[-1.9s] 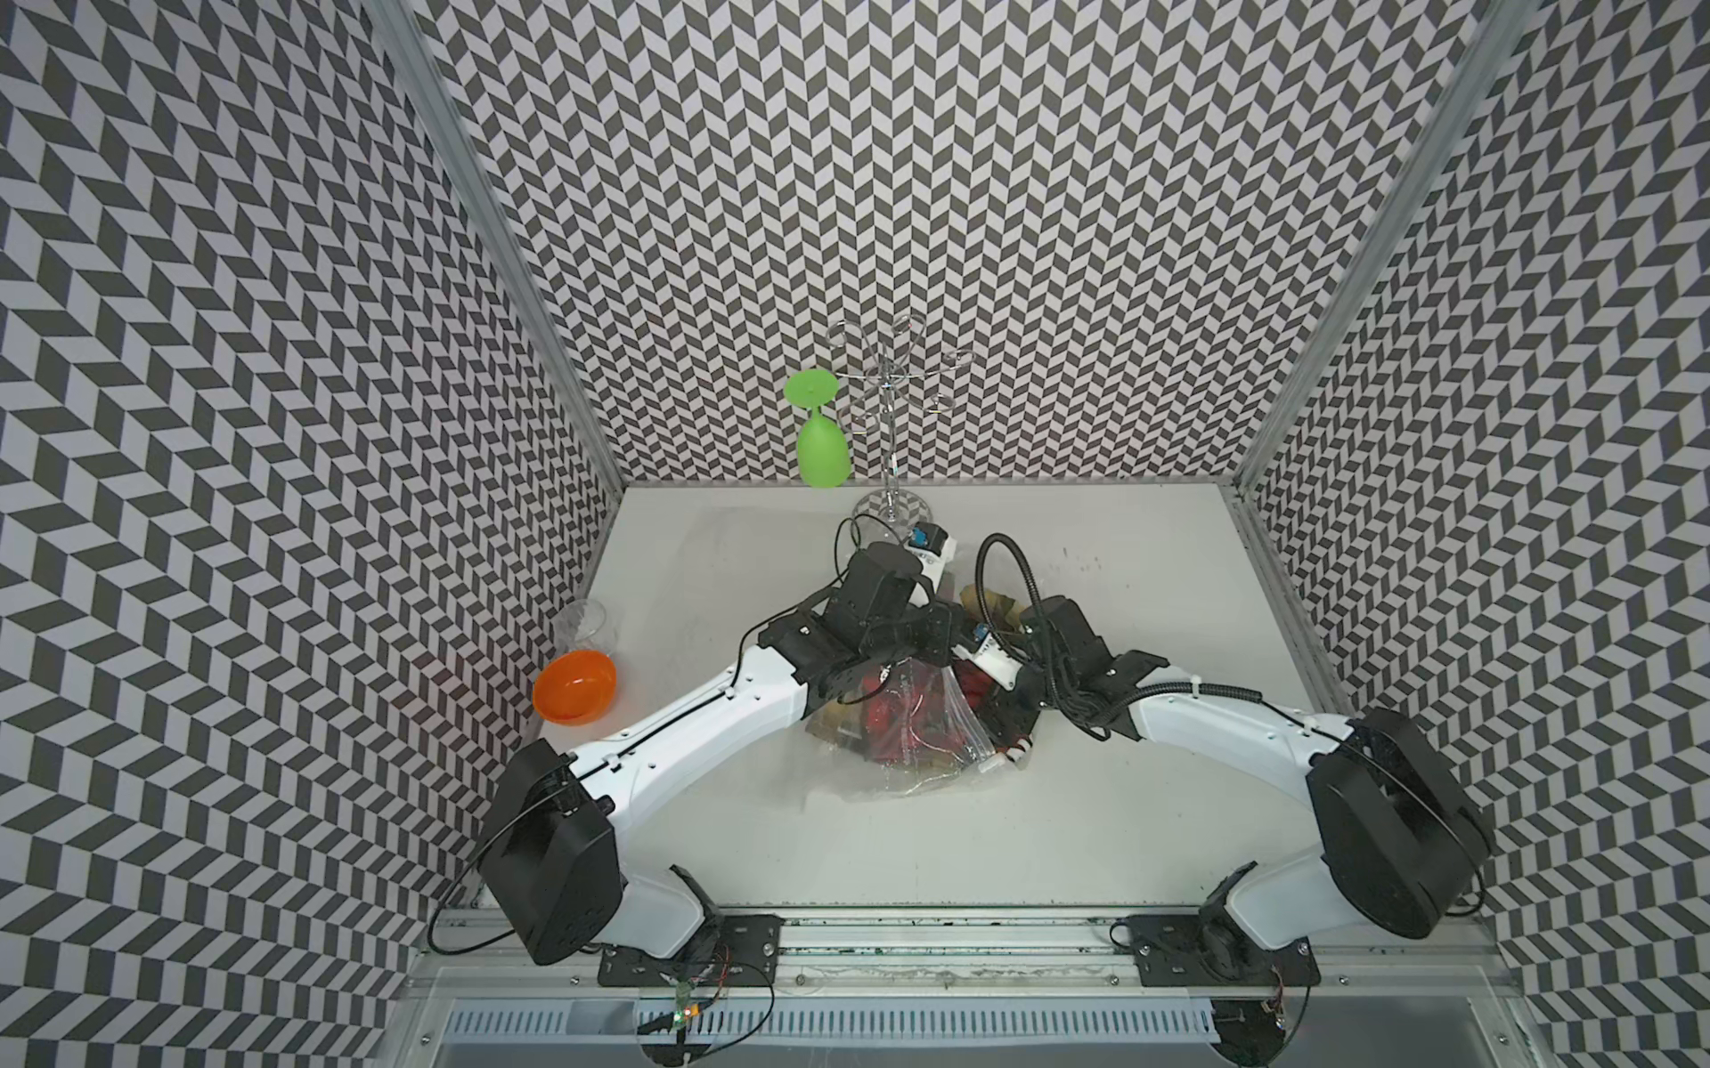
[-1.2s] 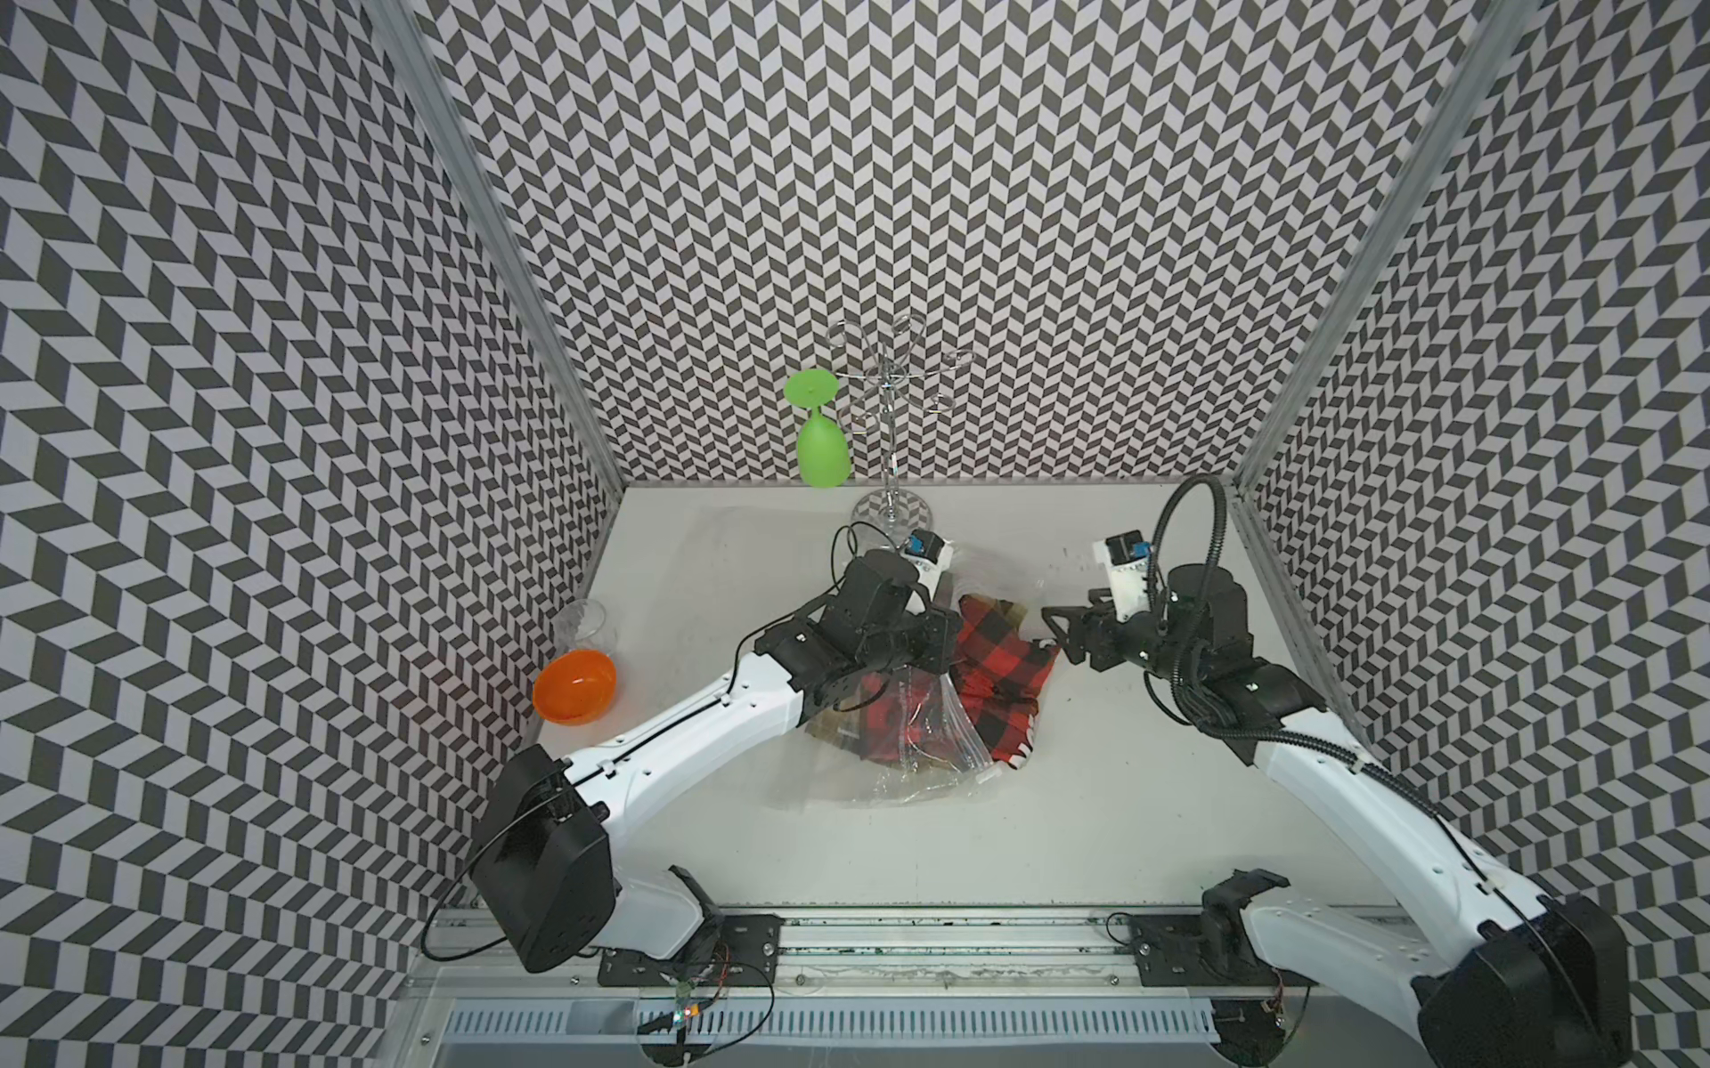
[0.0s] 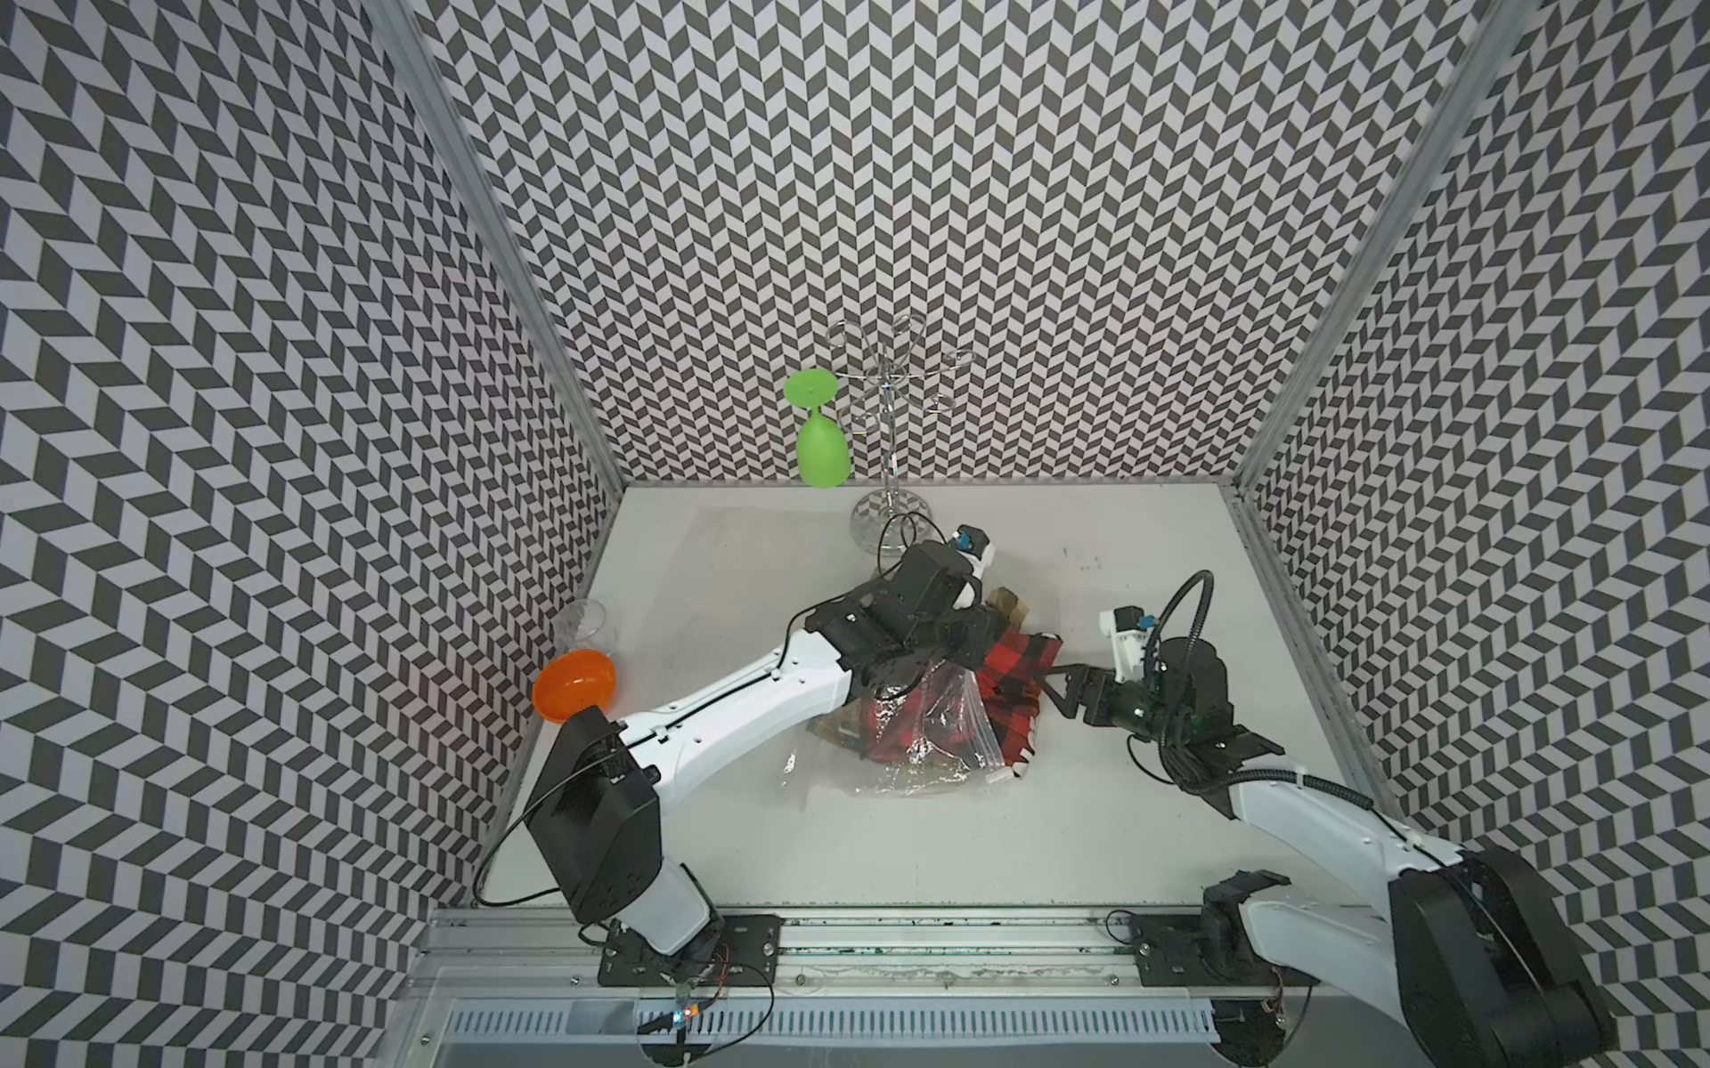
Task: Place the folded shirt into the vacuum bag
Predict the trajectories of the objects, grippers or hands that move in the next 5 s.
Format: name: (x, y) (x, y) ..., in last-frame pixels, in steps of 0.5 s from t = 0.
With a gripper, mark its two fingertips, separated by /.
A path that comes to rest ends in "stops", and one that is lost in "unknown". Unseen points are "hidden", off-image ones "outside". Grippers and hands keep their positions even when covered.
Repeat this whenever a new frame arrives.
robot's right gripper: (1034, 673)/(1063, 676) (1009, 666)/(1028, 666) (990, 616)/(1013, 628) (1024, 670)/(1045, 681) (1009, 682)/(1019, 693) (966, 650)/(965, 653) (963, 699)/(969, 710) (1025, 657)/(1039, 678) (982, 634)/(987, 641) (962, 597)/(964, 600) (986, 597)/(1008, 616)

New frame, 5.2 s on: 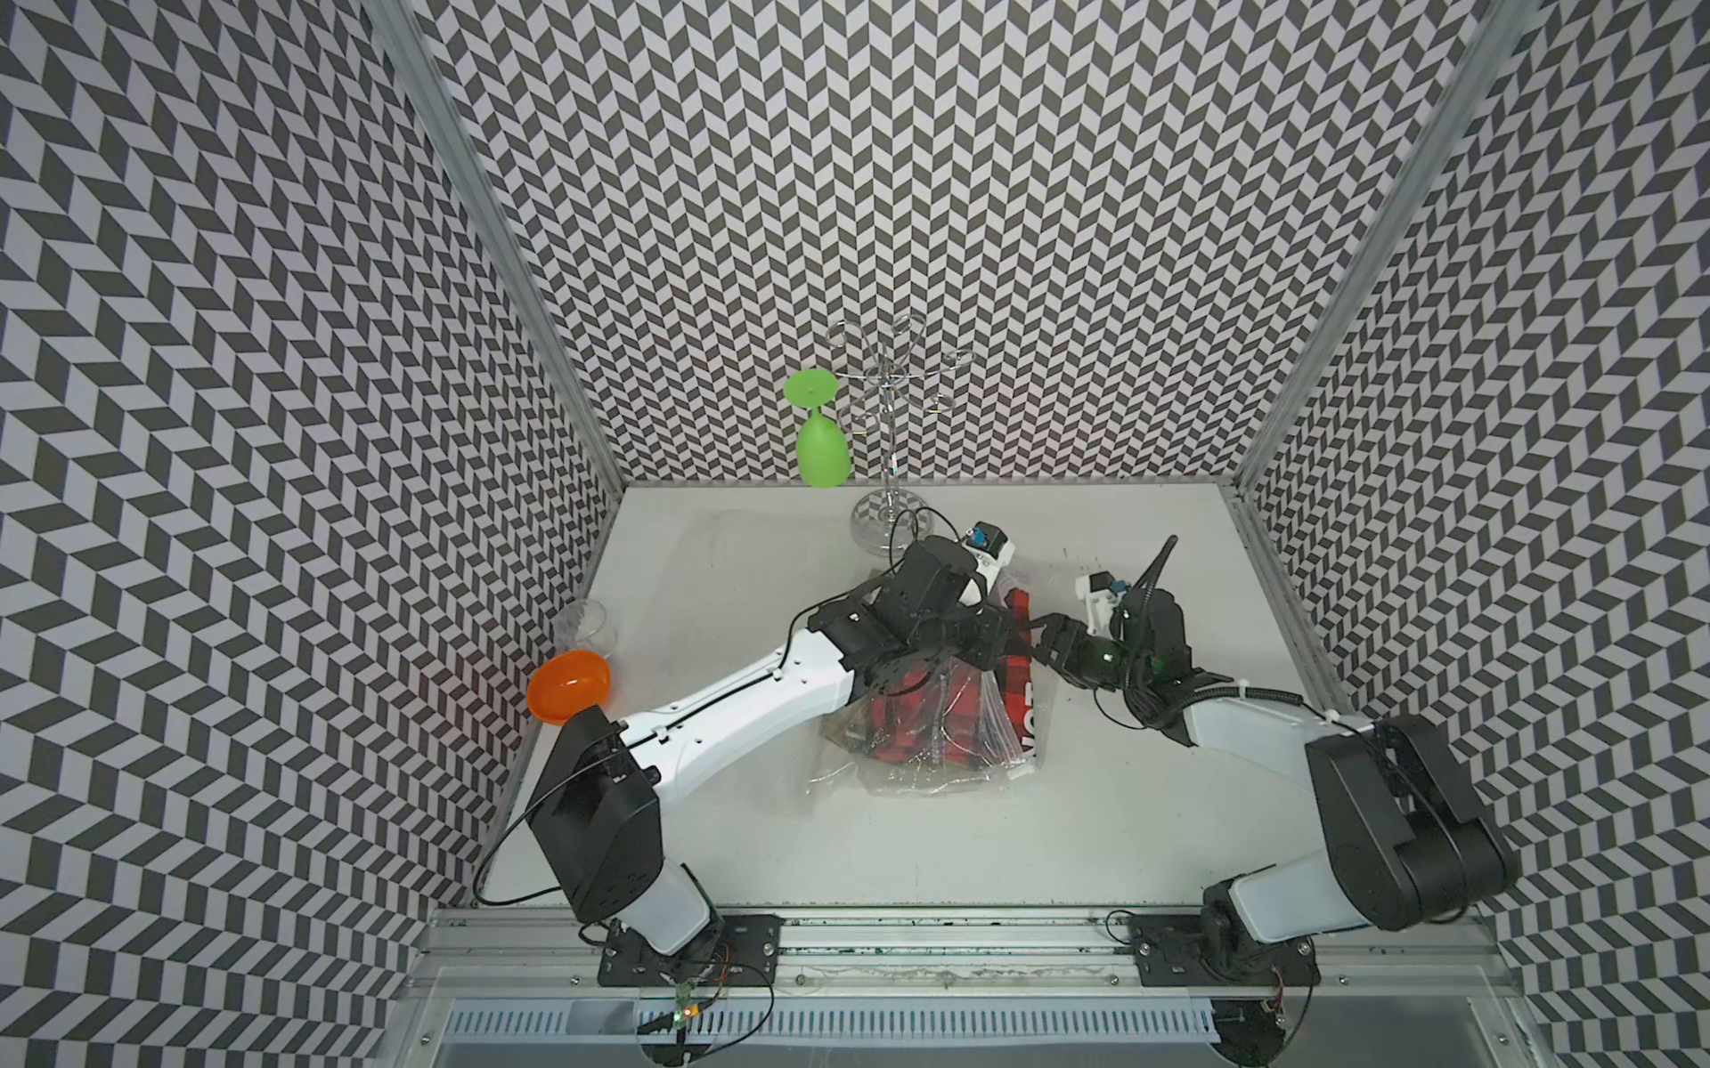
red and black plaid folded shirt: (949, 681) (949, 681) (943, 681) (948, 683) (949, 684) (946, 681) (951, 678) (952, 673) (956, 660) (962, 635) (975, 633)
clear plastic vacuum bag: (932, 676) (932, 676) (932, 678) (935, 678) (935, 678) (938, 678) (940, 676) (946, 669) (956, 652) (967, 627) (994, 593)
robot's left gripper: (1012, 622)/(1013, 623) (1014, 622)/(1015, 623) (1020, 628)/(1022, 628) (1021, 627)/(1022, 628) (1023, 628)/(1024, 629) (1024, 625)/(1025, 625) (1015, 616)/(1017, 616) (1003, 582)/(1003, 582) (997, 585)/(997, 585) (983, 535)/(984, 535) (1018, 492)/(1018, 492)
robot's right gripper: (1009, 630)/(1033, 647) (993, 703)/(1006, 710) (969, 657)/(970, 660) (974, 694)/(991, 711) (1014, 631)/(1032, 646) (982, 601)/(988, 607) (997, 606)/(1020, 626) (1053, 698)/(1073, 723) (1044, 683)/(1054, 700) (1035, 592)/(1035, 593) (1048, 555)/(1049, 555)

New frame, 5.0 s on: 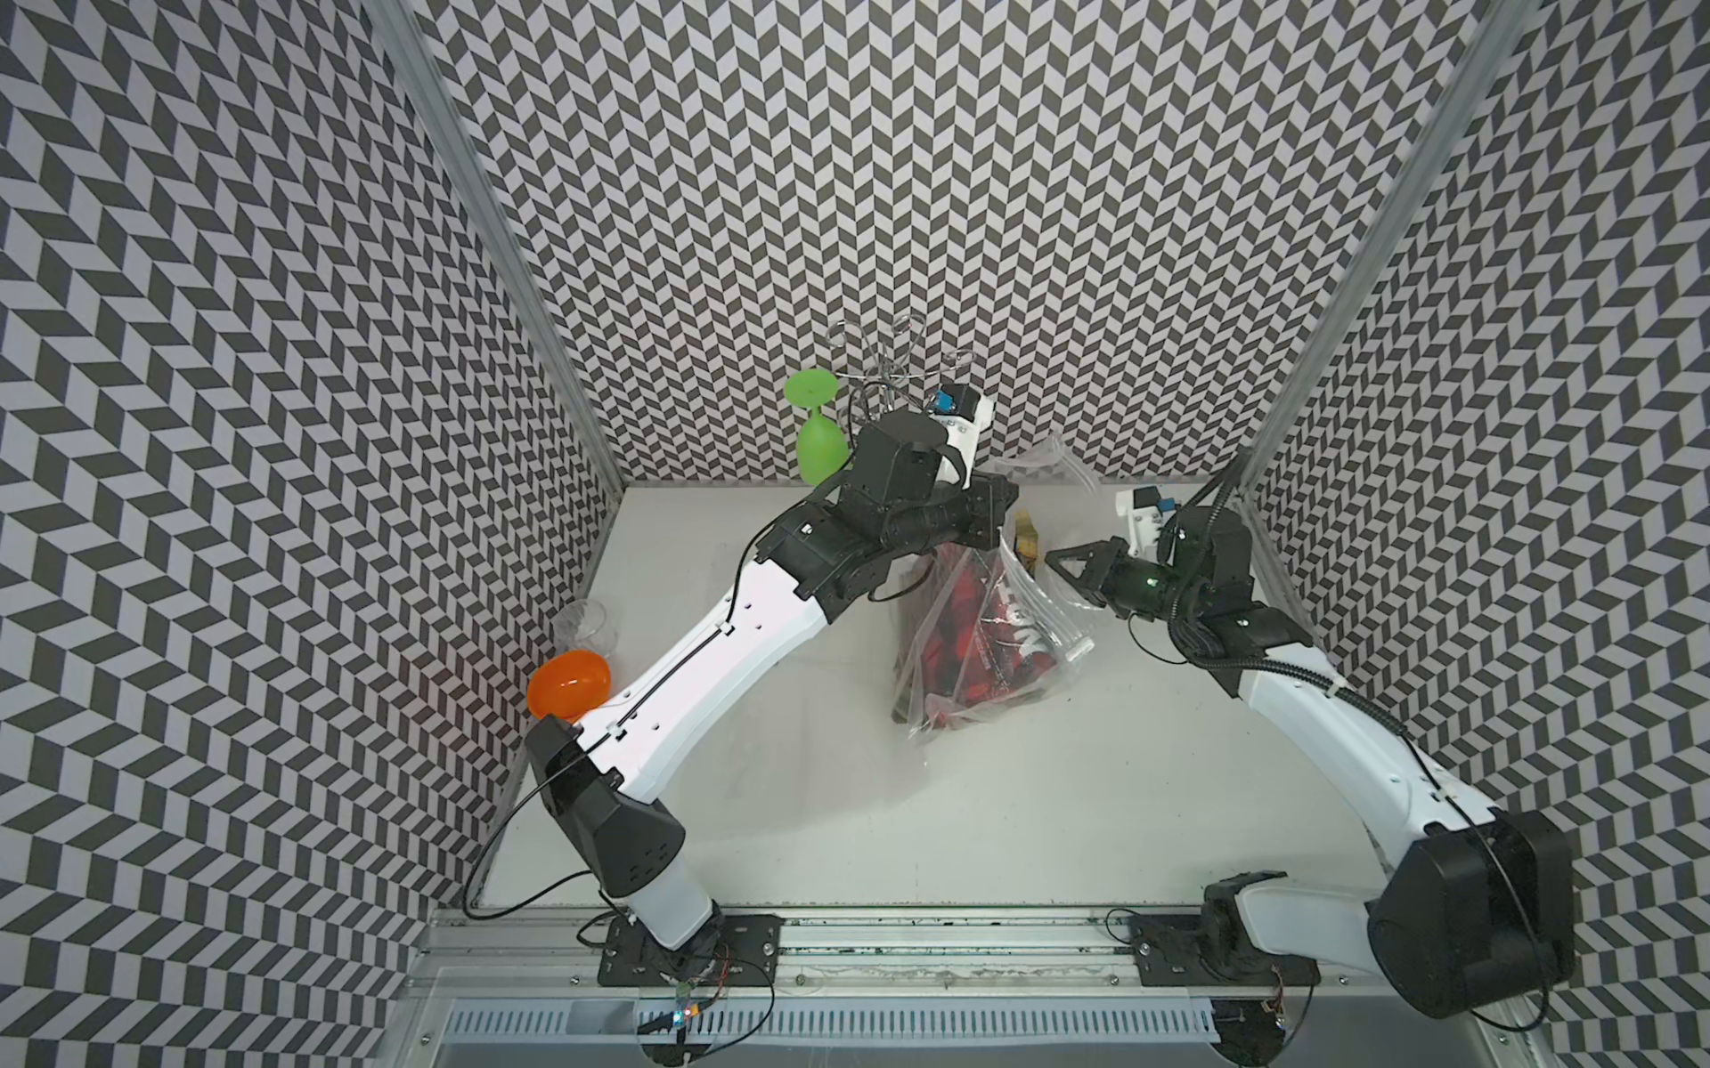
red and black plaid folded shirt: (975, 633) (972, 641) (972, 643) (970, 661) (966, 664) (994, 652) (998, 649) (1010, 643) stops
clear plastic vacuum bag: (994, 593) (997, 598) (1006, 609) (1005, 643) (1024, 653) (1044, 654) (1039, 654) (1034, 654) (1036, 654) (1021, 656) (990, 644)
robot's left gripper: (1018, 492)/(1018, 492) (1011, 491)/(1012, 491) (1056, 484)/(1056, 485) (1114, 555)/(1114, 555) (1093, 559)/(1126, 571) (927, 594)/(960, 601) (939, 729)/(969, 740) (935, 714)/(964, 721) (922, 652)/(951, 655) (885, 628)/(914, 628) (963, 686)/(997, 723)
robot's right gripper: (1048, 555)/(1049, 555) (1083, 520)/(1084, 521) (1107, 534)/(1108, 535) (1109, 599)/(1109, 600) (1122, 602)/(1123, 603) (1149, 629)/(1150, 630) (1155, 610)/(1156, 611) (1165, 652)/(1165, 653) (1134, 697)/(1135, 698) (1073, 706)/(1073, 708) (1075, 668)/(1075, 670)

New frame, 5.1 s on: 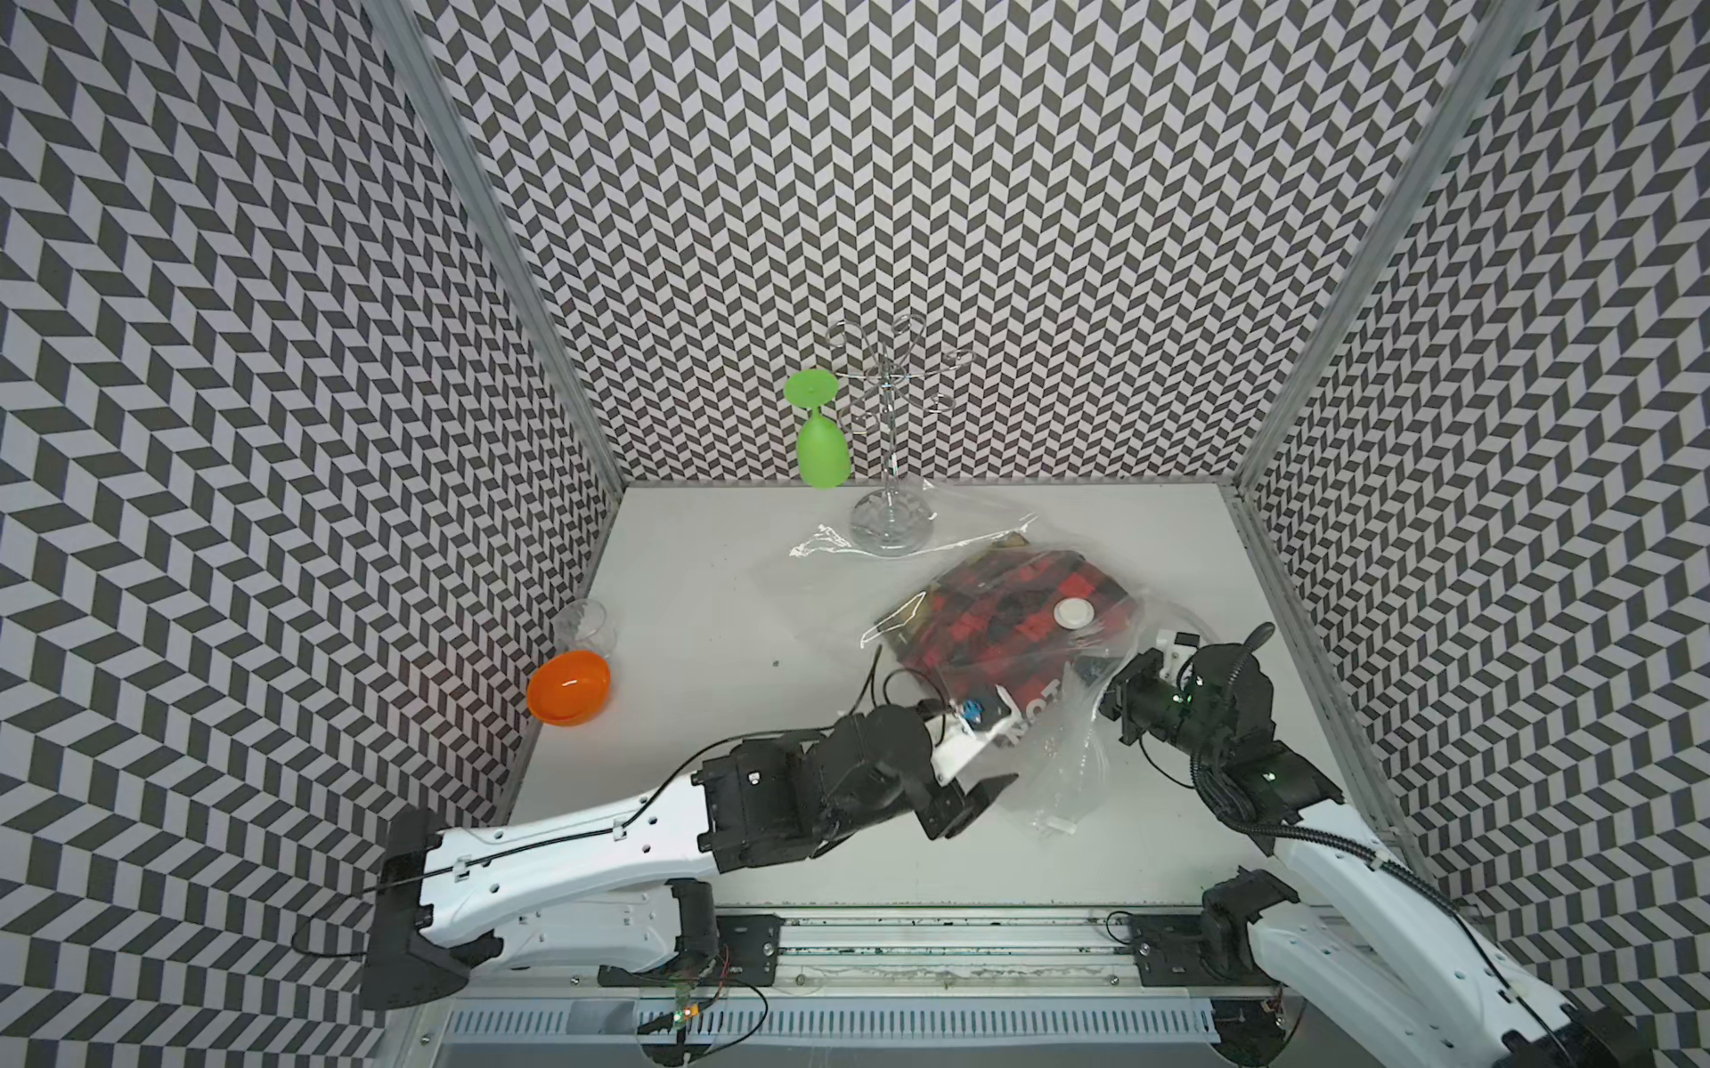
red and black plaid folded shirt: (1013, 635) (1008, 635) (1004, 635) (1000, 626) (989, 626) (971, 647) (939, 651) (924, 652) stops
clear plastic vacuum bag: (983, 641) (977, 632) (975, 629) (972, 615) (964, 597) (954, 601) (938, 604) stops
robot's left gripper: (978, 720)/(1011, 772) (1001, 776)/(1019, 835) (1020, 769)/(1032, 805) (1015, 762)/(1015, 763) (920, 660)/(920, 660) (852, 604)/(852, 604) (814, 585)/(814, 585) (787, 600)/(787, 600) stops
robot's right gripper: (1071, 660)/(1071, 661) (1064, 635)/(1064, 636) (1063, 634)/(1063, 636) (1073, 621)/(1072, 642) (1130, 644)/(1132, 672) (1125, 586)/(1146, 600) (1141, 573)/(1177, 573) (1116, 642)/(1153, 608) (1105, 665)/(1135, 625) (1076, 666)/(1098, 629) (1075, 636)/(1077, 634)

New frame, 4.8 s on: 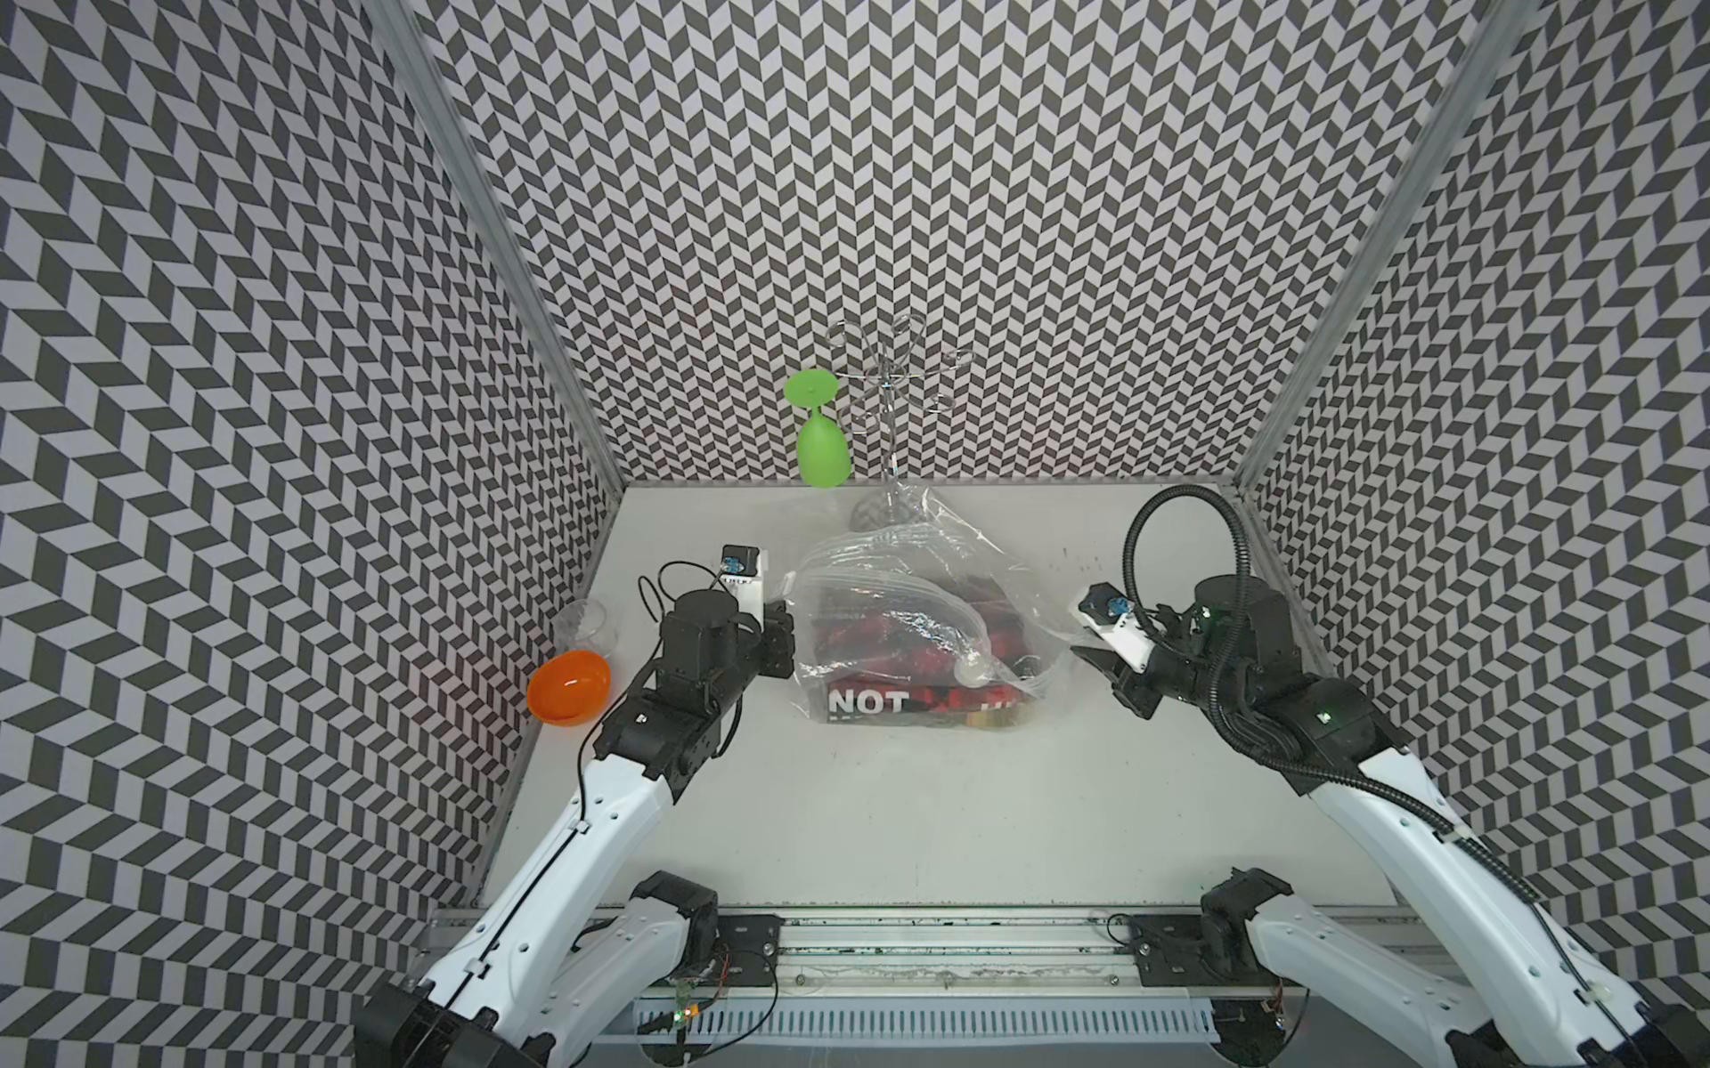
red and black plaid folded shirt: (919, 654) (922, 641) (932, 617) (935, 627) (937, 637) (938, 642) (938, 645) stops
clear plastic vacuum bag: (922, 611) (930, 601) (949, 587) (952, 596) (955, 605) (961, 618) (969, 632) (974, 640) (982, 642) stops
robot's left gripper: (780, 606)/(781, 606) (772, 585)/(772, 585) (768, 573)/(768, 573) (785, 600)/(786, 600) (801, 598)/(801, 598) (821, 604)/(821, 604) (837, 613)/(837, 614) (841, 610)/(841, 611) (854, 622)/(854, 622) stops
robot's right gripper: (1072, 649)/(1083, 630) (1120, 614)/(1121, 613) (1200, 568)/(1203, 568) (1184, 577)/(1186, 576) (1154, 593)/(1183, 583) (1068, 563)/(1083, 554) (957, 583)/(973, 566) (937, 579)/(955, 557) (881, 622)/(897, 590) (852, 625)/(867, 589) (839, 623)/(846, 605)

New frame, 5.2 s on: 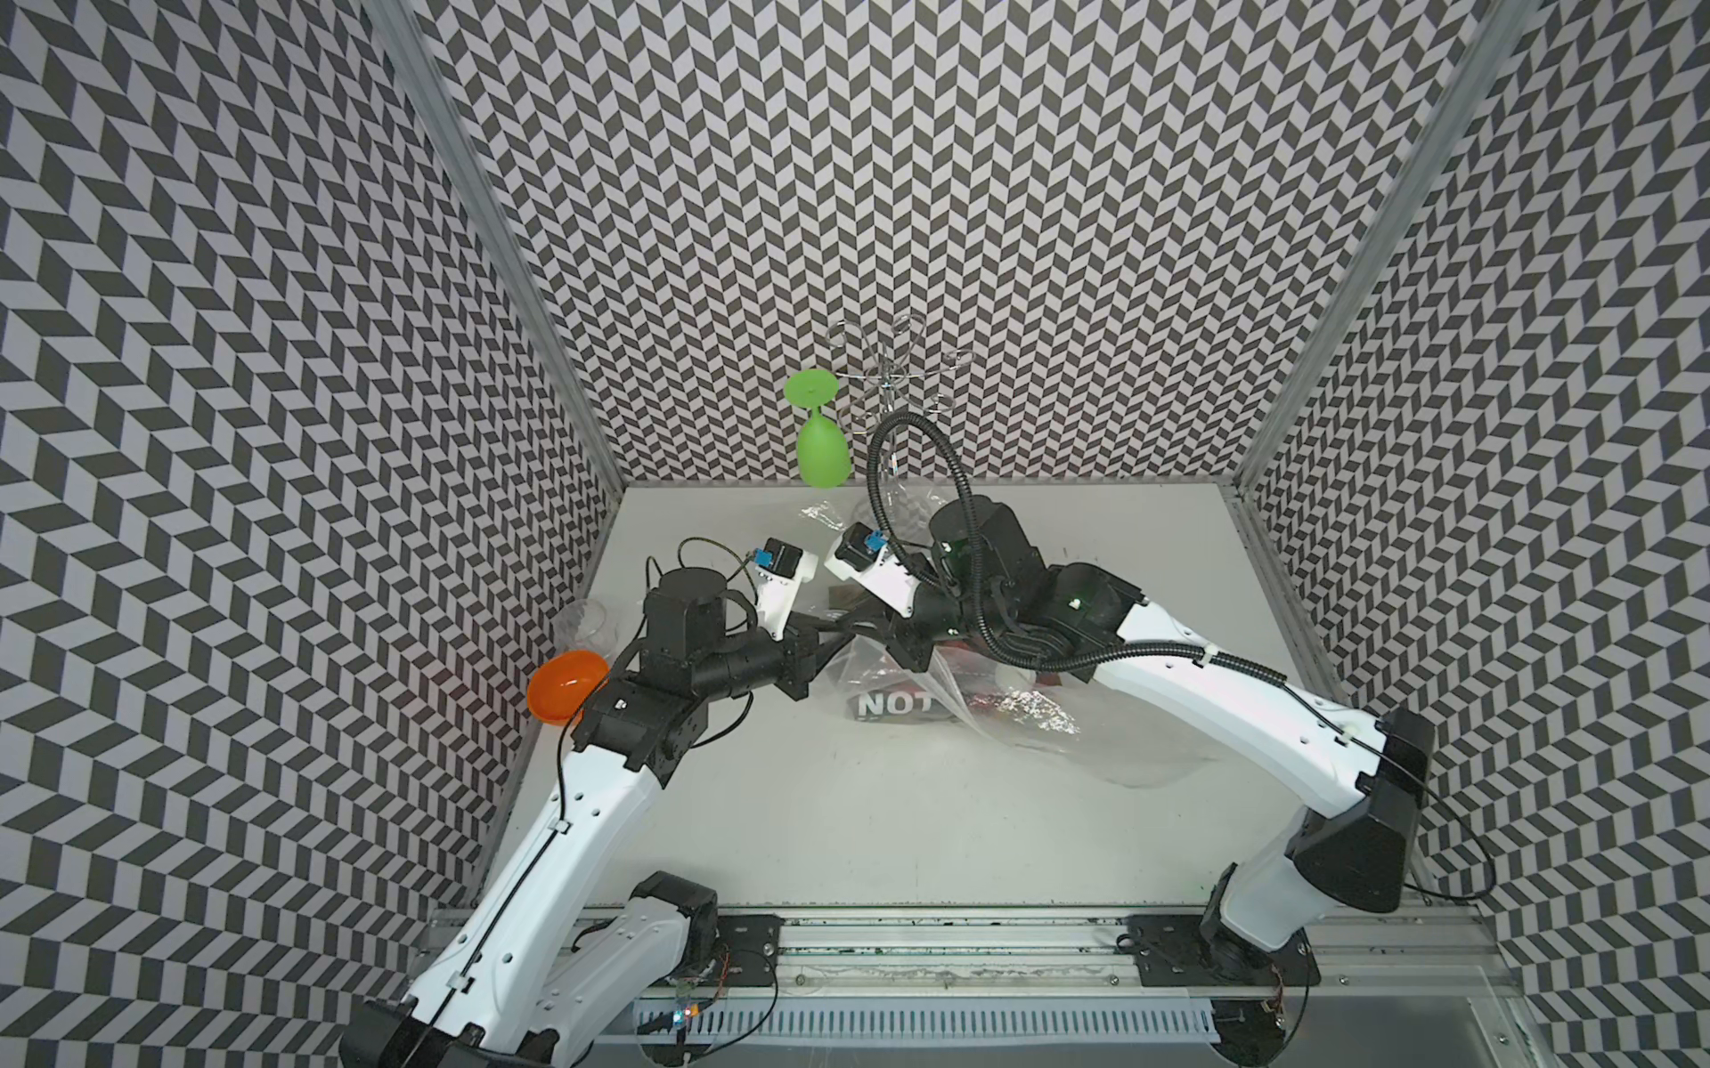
robot's left gripper: (855, 631)/(855, 631) (826, 631)/(843, 643) (835, 635)/(846, 647) (844, 632)/(849, 638) (850, 641)/(857, 651) (861, 645)/(861, 646) (852, 641)/(852, 641) (837, 638)/(838, 638) (827, 621)/(845, 648) (855, 662)/(866, 691) (856, 633)/(870, 661)
robot's right gripper: (841, 619)/(843, 613) (843, 619)/(845, 614) (848, 639)/(850, 634) (851, 642)/(852, 637) (852, 646)/(854, 641) (857, 648)/(858, 643) (856, 637)/(858, 632) (859, 632)/(861, 627) (865, 648)/(866, 643) (870, 657)/(871, 651) (882, 653)/(883, 648)

